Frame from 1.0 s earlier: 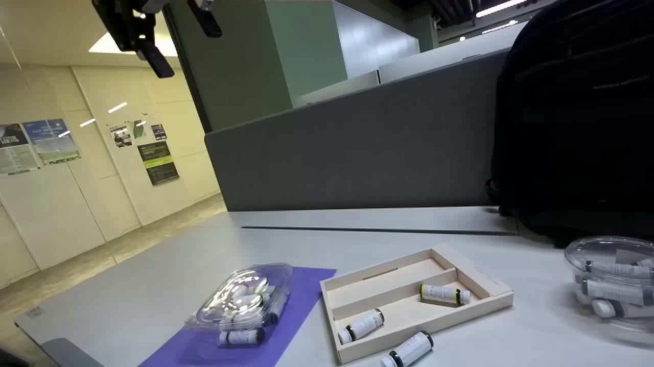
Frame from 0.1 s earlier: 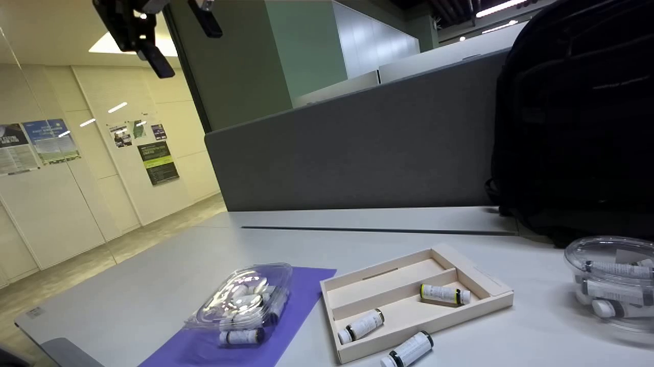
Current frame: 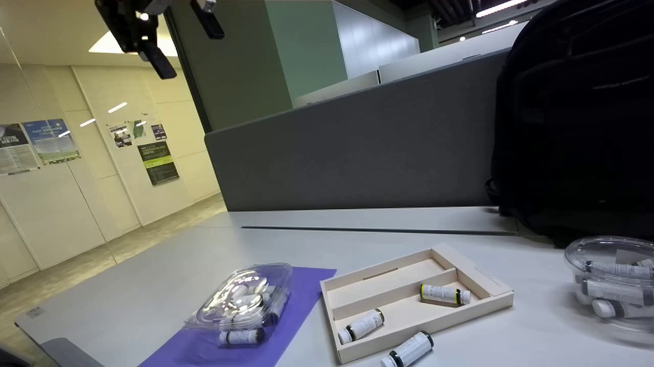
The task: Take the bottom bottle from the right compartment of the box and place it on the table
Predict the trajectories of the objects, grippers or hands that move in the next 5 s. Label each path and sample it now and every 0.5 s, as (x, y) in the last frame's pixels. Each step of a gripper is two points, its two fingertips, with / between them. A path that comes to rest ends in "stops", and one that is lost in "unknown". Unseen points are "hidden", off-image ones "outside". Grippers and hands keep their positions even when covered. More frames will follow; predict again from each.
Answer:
gripper: (217, 36)/(172, 74) (283, 104)/(230, 122) (312, 182)/(255, 179) (330, 195)/(274, 193) (386, 270)/(326, 260) (391, 308)/(336, 297) (392, 309)/(342, 299) (389, 323)/(362, 318) (375, 317)/(375, 317) (384, 319)/(360, 314) (397, 323)/(350, 314)

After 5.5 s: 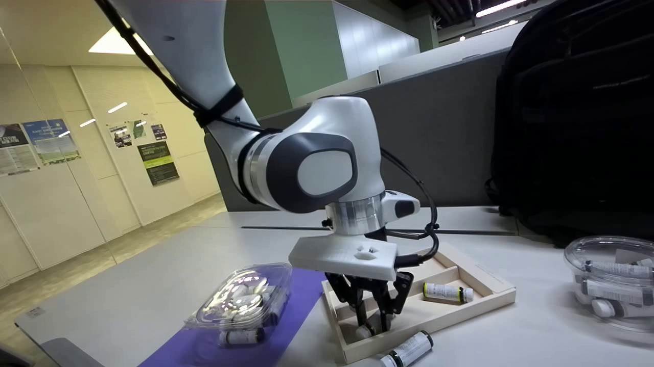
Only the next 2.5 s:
small white-labelled bottle with white cap: (374, 324) (380, 333) (385, 342) (389, 348) hidden hidden
gripper: (388, 329)/(364, 324) (381, 305)/(366, 303) (385, 298)/(369, 292) outside/(384, 358) outside outside/(397, 346)

